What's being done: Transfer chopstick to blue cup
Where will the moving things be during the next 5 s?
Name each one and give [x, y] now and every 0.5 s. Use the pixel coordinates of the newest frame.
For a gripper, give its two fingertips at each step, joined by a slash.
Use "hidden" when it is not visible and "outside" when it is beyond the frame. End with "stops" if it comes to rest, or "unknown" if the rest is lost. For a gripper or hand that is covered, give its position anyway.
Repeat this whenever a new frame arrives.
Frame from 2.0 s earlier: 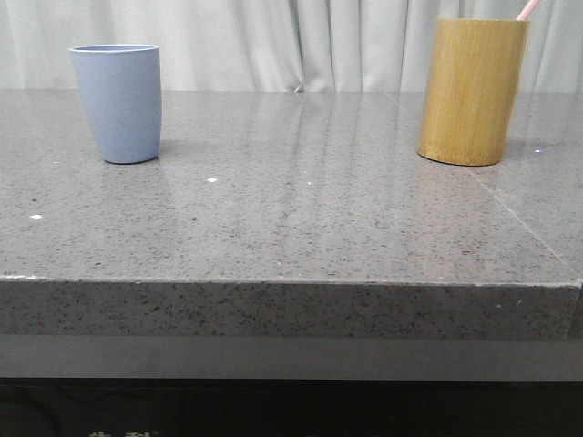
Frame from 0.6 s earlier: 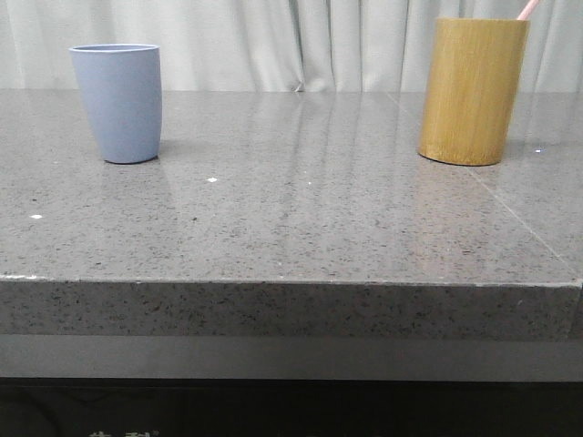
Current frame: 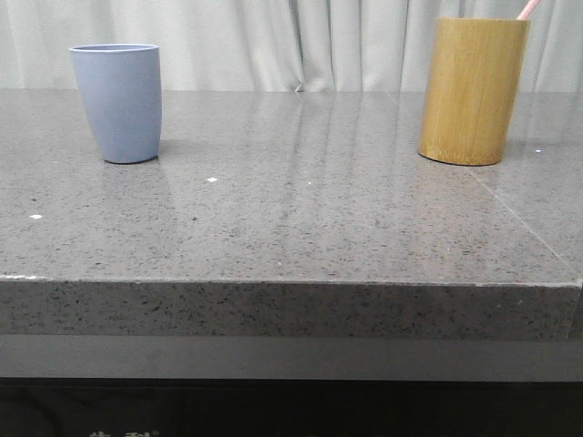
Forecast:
blue cup: [120, 101] [120, 101] [120, 101] [120, 101] [120, 100] [152, 94] [239, 78] [280, 87] [280, 102] stops
black gripper: outside outside outside outside [63, 59]/[108, 63] [111, 67]/[122, 67] [196, 50]/[207, 50] [239, 58]/[250, 59] [238, 73]/[254, 73] [233, 76]/[269, 76] outside

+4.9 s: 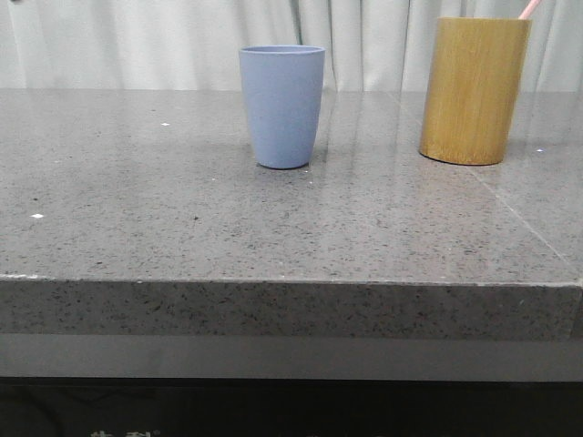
pink chopstick: [502, 49] [502, 49] [502, 49] [502, 49] [505, 33] hidden [267, 2] [296, 16] [306, 38] [310, 51] [313, 52]

